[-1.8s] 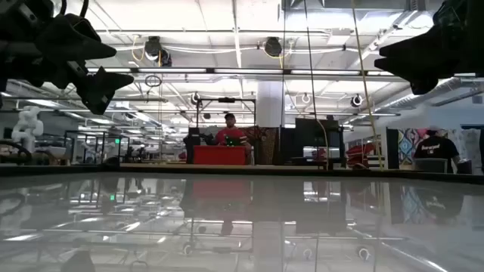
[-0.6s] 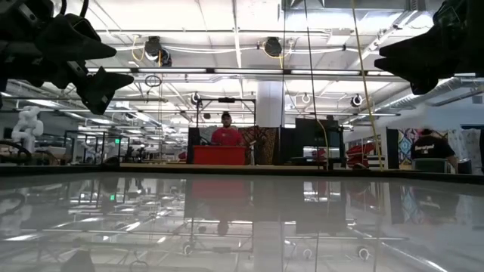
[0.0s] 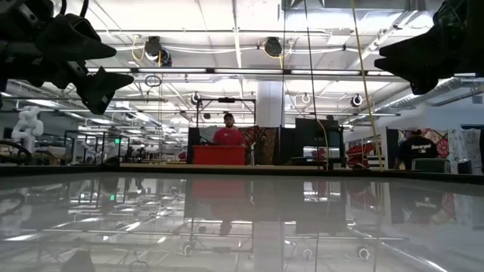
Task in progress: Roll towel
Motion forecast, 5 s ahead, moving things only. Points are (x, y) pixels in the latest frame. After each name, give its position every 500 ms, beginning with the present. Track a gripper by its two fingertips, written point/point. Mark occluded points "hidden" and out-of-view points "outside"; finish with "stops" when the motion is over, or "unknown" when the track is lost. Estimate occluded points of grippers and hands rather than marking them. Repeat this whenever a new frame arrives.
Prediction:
robot's right gripper: (380, 51)/(375, 61) (380, 51)/(375, 61) (380, 51)/(375, 61) (380, 51)/(375, 61) (380, 51)/(375, 61) (380, 51)/(375, 61) (380, 51)/(375, 61) (380, 49)/(375, 60) (380, 33)/(375, 48) outside outside

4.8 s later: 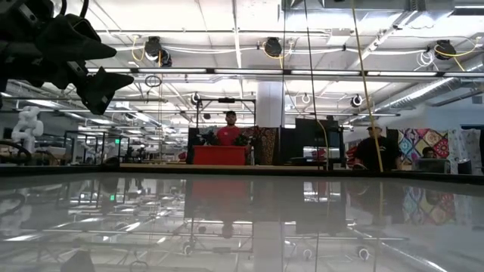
blue towel: hidden hidden hidden hidden hidden hidden hidden hidden hidden (36, 157) (144, 135)
robot's right gripper: outside outside (103, 17)/(122, 31) (23, 39)/(54, 53) outside/(16, 80) outside outside outside outside (94, 120)/(94, 120) (207, 34)/(207, 34)

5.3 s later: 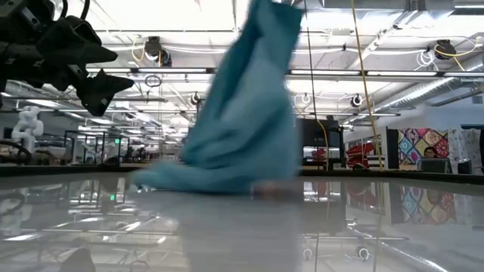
blue towel: (242, 121) (324, 106) (311, 109) (298, 111) (296, 111) (298, 110) (295, 110) (293, 91) (290, 102) (270, 126) (267, 149)
robot's left gripper: (132, 82)/(115, 57) (141, 45)/(124, 16) (173, 37)/(162, 17) (238, 66)/(243, 75) (241, 113)/(247, 139) (255, 90)/(260, 98) (243, 27)/(243, 27) outside outside (204, 29)/(204, 29) (201, 105)/(201, 105)
robot's right gripper: outside outside (295, 0)/(295, 0) (292, 10)/(292, 10) (290, 8)/(290, 8) (289, 7)/(289, 7) (317, 19)/(317, 19) outside outside (337, 56)/(337, 56) (333, 112)/(333, 112)

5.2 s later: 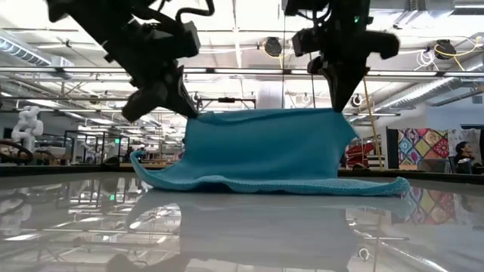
blue towel: (269, 157) (265, 161) (263, 166) (272, 173) (282, 179) (286, 182) (282, 179) (274, 142) (281, 85) (269, 79) (304, 170)
robot's left gripper: (196, 112)/(196, 112) (179, 107)/(179, 107) (144, 130)/(144, 130) (147, 144)/(143, 147) (167, 143)/(140, 154) (189, 168)/(181, 174) (186, 155)/(186, 156) (189, 62)/(189, 62) outside outside (220, 71)/(220, 81)
robot's right gripper: (338, 109)/(338, 109) (352, 108)/(352, 108) (394, 167)/(394, 167) (413, 169)/(392, 169) (439, 168)/(402, 166) (430, 172)/(402, 170) (437, 194)/(432, 193) (403, 114)/(403, 114) outside outside (372, 104)/(364, 98)

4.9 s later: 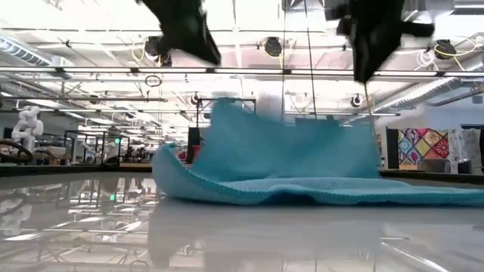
blue towel: (302, 168) (308, 180) (310, 185) (321, 186) (265, 182) (265, 182) (274, 185) (261, 187) (261, 187) (261, 187) (281, 186)
robot's left gripper: (221, 57)/(220, 63) (238, 86)/(232, 87) (236, 169)/(228, 174) (223, 178)/(213, 188) (215, 133)/(205, 142) (195, 153)/(178, 156) (152, 187)/(130, 195) (128, 164)/(104, 170) (173, 152)/(157, 159) (166, 175)/(155, 182) (173, 165)/(161, 172)
robot's right gripper: (364, 86)/(359, 83) (382, 130)/(366, 125) (373, 156)/(358, 156) (396, 191)/(378, 193) (388, 143)/(364, 150) (340, 162)/(330, 159) (378, 189)/(367, 188) (399, 164)/(383, 166) (346, 166)/(341, 161) (361, 187)/(357, 181) (372, 175)/(367, 169)

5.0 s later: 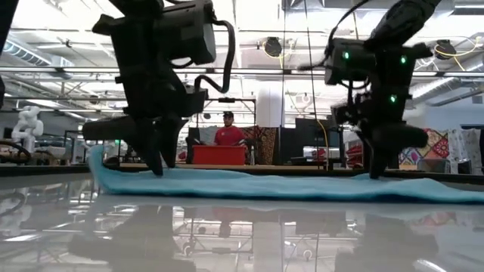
blue towel: (281, 186) (281, 186) (281, 186) (281, 186) (283, 187) (286, 187) (286, 188) (287, 188) (284, 178) (275, 158) (295, 138)
robot's left gripper: (173, 165)/(161, 172) (160, 133)/(144, 138) (116, 115)/(86, 120) (119, 158)/(89, 169) (119, 161)/(90, 170) (111, 167)/(110, 167) (115, 165)/(115, 165) (112, 166)/(112, 166) (116, 161)/(116, 161) (137, 101)/(137, 101) (133, 95)/(133, 95)
robot's right gripper: (372, 175)/(367, 169) (384, 142)/(370, 143) outside/(445, 129) outside/(479, 189) outside outside outside outside outside outside outside

